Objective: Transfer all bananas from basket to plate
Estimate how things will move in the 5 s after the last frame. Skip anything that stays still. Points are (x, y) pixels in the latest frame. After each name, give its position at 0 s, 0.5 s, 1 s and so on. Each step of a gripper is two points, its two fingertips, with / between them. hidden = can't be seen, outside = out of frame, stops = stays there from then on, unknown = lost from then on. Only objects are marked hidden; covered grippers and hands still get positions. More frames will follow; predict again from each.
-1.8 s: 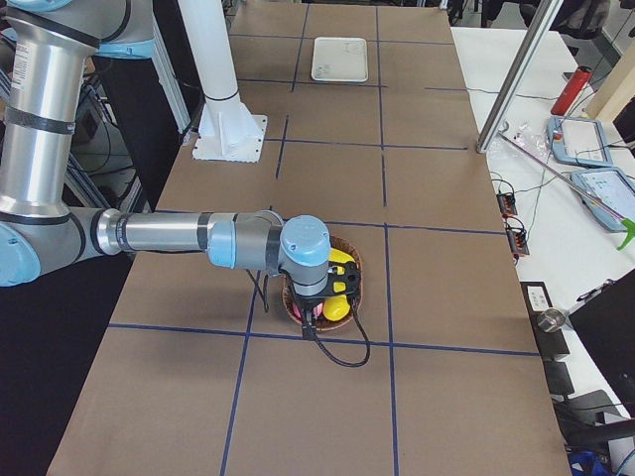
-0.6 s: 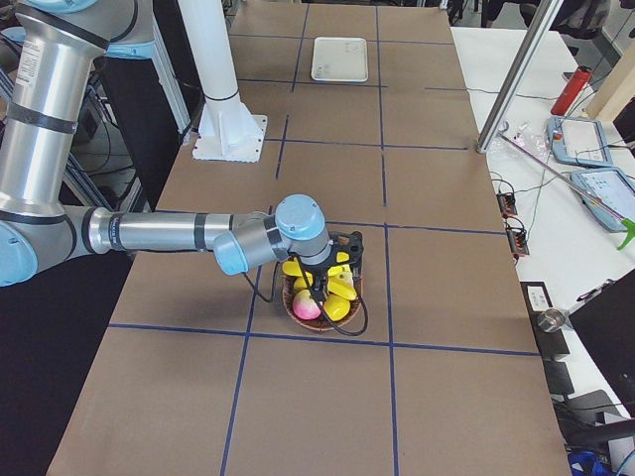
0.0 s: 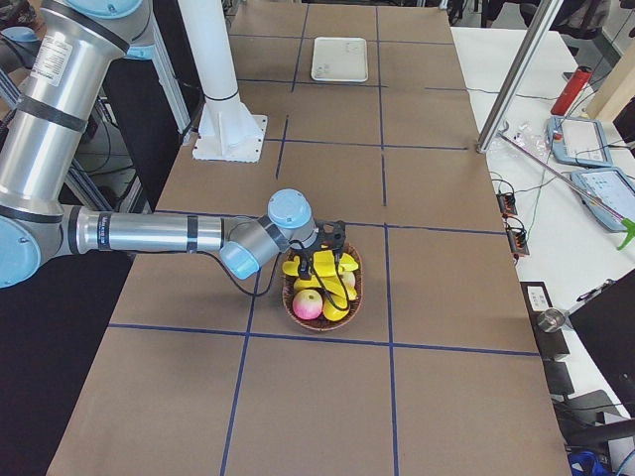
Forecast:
yellow banana: (314, 268) (314, 268) (314, 268) (314, 262) (315, 250) (324, 231) (355, 187) (374, 151) (374, 129) (364, 117) (359, 102)
robot's left gripper: outside outside outside outside outside outside outside outside/(369, 7) (379, 19)/(378, 24) (377, 44)/(376, 46) (377, 58)/(377, 58)
robot's right gripper: (314, 242)/(311, 272) (307, 254)/(304, 283) (306, 259)/(303, 284) (306, 260)/(305, 274) (303, 248)/(302, 262) (314, 228)/(314, 243) (345, 183)/(348, 197) (360, 150)/(365, 161) (361, 130)/(366, 141) (356, 114)/(359, 124) (352, 98)/(355, 108)

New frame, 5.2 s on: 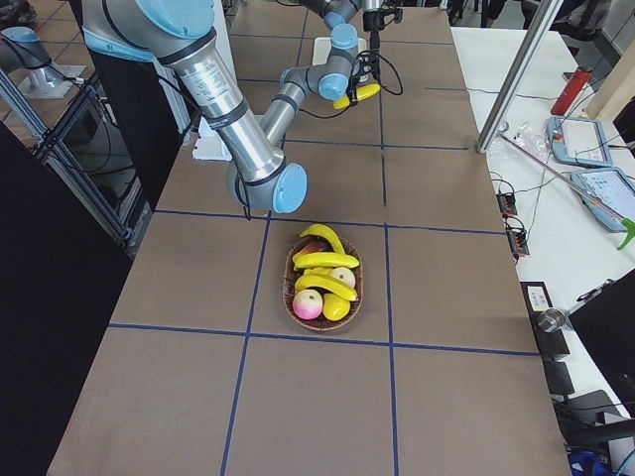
yellow banana: (357, 96) (355, 91) (354, 89) (354, 88) (354, 87) (354, 88) (354, 88) (354, 88) (356, 81) (361, 66) (367, 51)
robot's left gripper: (373, 68)/(374, 67) (367, 79)/(368, 78) (366, 83)/(369, 81) (362, 88)/(366, 86) (362, 89)/(365, 88) (362, 89)/(366, 87) (364, 89)/(368, 88) (365, 90)/(367, 90) (365, 89)/(367, 89) (369, 86)/(372, 85) (383, 56)/(388, 56)
robot's right gripper: (350, 95)/(352, 104) (347, 90)/(349, 99) (346, 87)/(349, 97) (346, 85)/(348, 95) (347, 86)/(349, 96) (347, 86)/(350, 96) (348, 87)/(350, 97) (348, 86)/(350, 96) (347, 80)/(352, 99) (348, 77)/(353, 97) (352, 82)/(357, 103)

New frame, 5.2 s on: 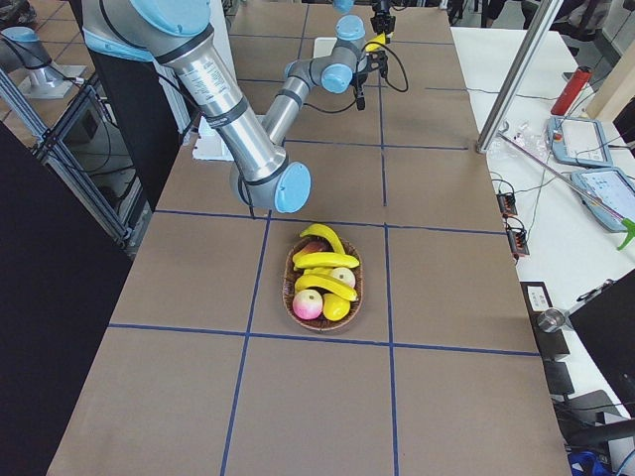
yellow banana: (369, 46) (353, 42) (342, 41) stops
robot's left gripper: (380, 45)/(385, 46) (356, 40)/(360, 43) (348, 40)/(351, 44) (350, 35)/(355, 41) (357, 21)/(362, 28) (363, 16)/(367, 23) stops
robot's right gripper: (357, 88)/(360, 108) (370, 105)/(371, 124) (373, 111)/(374, 130) (376, 111)/(377, 131) (368, 134)/(371, 153) (334, 180)/(341, 201) (330, 210)/(332, 232) (321, 233)/(326, 255) (319, 244)/(324, 265) (317, 247)/(322, 266) (315, 252)/(318, 264)

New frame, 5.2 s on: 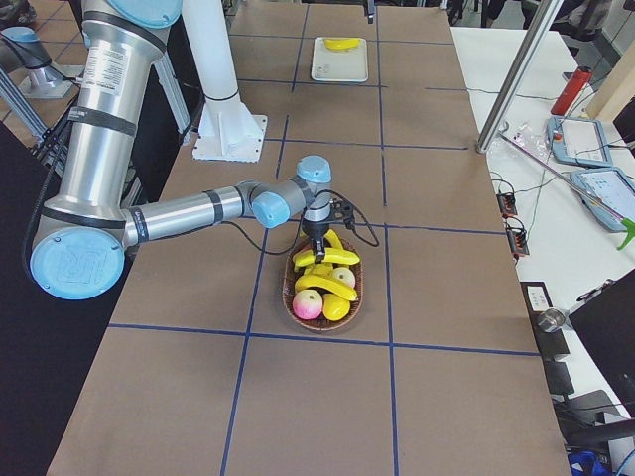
yellow banana: (326, 257) (339, 213) (351, 170) (360, 130) (354, 107) (349, 98) (346, 92) stops
robot's left gripper: (364, 17)/(368, 24) (365, 18)/(368, 24) (368, 29)/(371, 35) (365, 54)/(369, 58) (361, 63)/(368, 63) (358, 78)/(367, 77) (348, 88)/(356, 89) (344, 94)/(351, 95) stops
robot's right gripper: (316, 252)/(318, 262) (325, 229)/(327, 238) (350, 178)/(351, 188) (349, 124)/(349, 133) (340, 102)/(340, 111) (333, 90)/(334, 100) (332, 87)/(333, 97) stops

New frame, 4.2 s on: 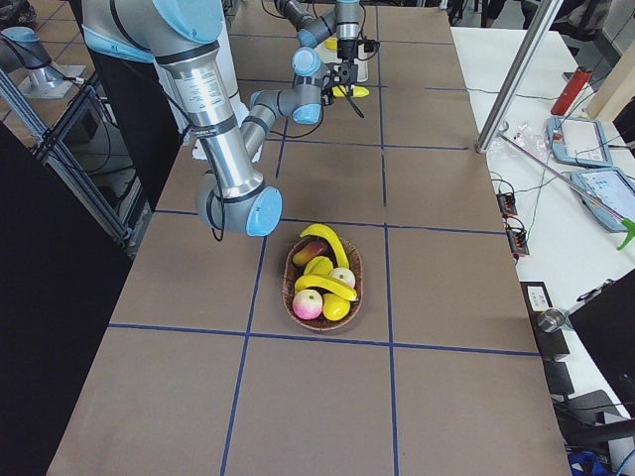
yellow banana: (345, 91) (345, 91) (348, 89) (355, 81) (363, 63) (364, 47) (348, 44) (345, 45) stops
robot's left gripper: (344, 97)/(349, 97) (344, 97)/(349, 97) (345, 96)/(348, 96) (353, 87)/(357, 87) (366, 73)/(371, 73) (366, 51)/(372, 52) (349, 43)/(353, 47) (347, 44)/(350, 48) (346, 45)/(349, 50) (352, 35)/(356, 42) (356, 24)/(362, 30)
robot's right gripper: (332, 87)/(333, 97) (332, 87)/(333, 97) (334, 80)/(334, 95) (344, 80)/(344, 104) (357, 93)/(355, 117) (365, 119)/(364, 140) (371, 144)/(376, 164) (373, 152)/(379, 173) (373, 152)/(379, 172) (375, 152)/(381, 173) (366, 175)/(374, 196)

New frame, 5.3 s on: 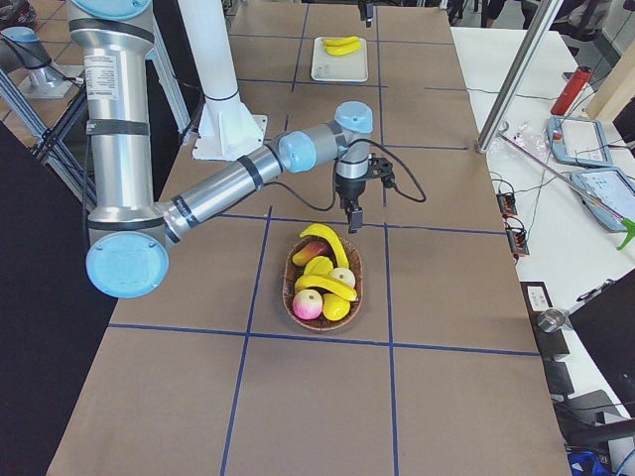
yellow banana: (326, 285) (326, 285) (326, 285) (326, 285) (326, 283) (325, 281) (324, 279) (333, 254) (351, 210) (364, 171) (363, 144)
robot's left gripper: (361, 22)/(366, 28) (363, 22)/(368, 27) (363, 22)/(368, 28) (363, 22)/(368, 28) (363, 22)/(368, 28) (363, 22)/(368, 28) (363, 22)/(368, 28) (363, 22)/(368, 28) (365, 26)/(369, 32) (366, 43)/(369, 48) (365, 58)/(371, 60)
robot's right gripper: (343, 211)/(351, 234) (330, 250)/(333, 274) (327, 260)/(328, 282) (325, 268)/(325, 288) (321, 271)/(323, 291) (318, 277)/(320, 293) (320, 282)/(321, 290) (320, 260)/(323, 268) (339, 210)/(341, 219) (364, 169)/(364, 179) (364, 138)/(364, 149)

